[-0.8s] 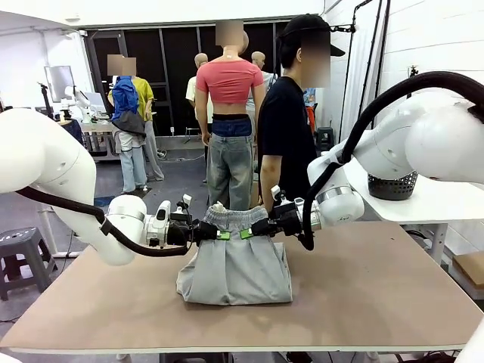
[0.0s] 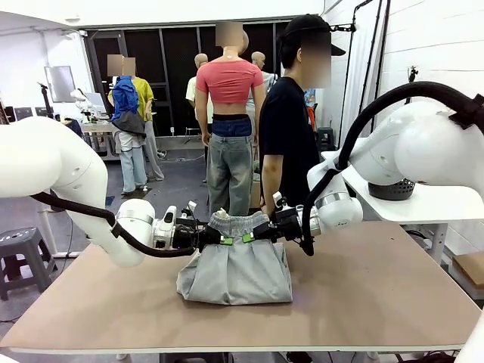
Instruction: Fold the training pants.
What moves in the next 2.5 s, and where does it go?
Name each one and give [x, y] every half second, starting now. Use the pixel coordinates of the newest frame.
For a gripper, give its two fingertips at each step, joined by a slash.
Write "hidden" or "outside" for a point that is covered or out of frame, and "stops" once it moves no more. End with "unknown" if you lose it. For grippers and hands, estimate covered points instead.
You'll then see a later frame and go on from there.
robot's left gripper: [232, 242]/[232, 243] [234, 245]/[234, 246] [233, 249]/[233, 250] [228, 247]/[226, 252] [216, 237]/[211, 251] [197, 216]/[191, 233]
robot's right gripper: [243, 240]/[242, 239] [245, 245]/[244, 244] [244, 249]/[243, 247] [253, 251]/[250, 246] [269, 248]/[260, 236] [288, 224]/[278, 212]

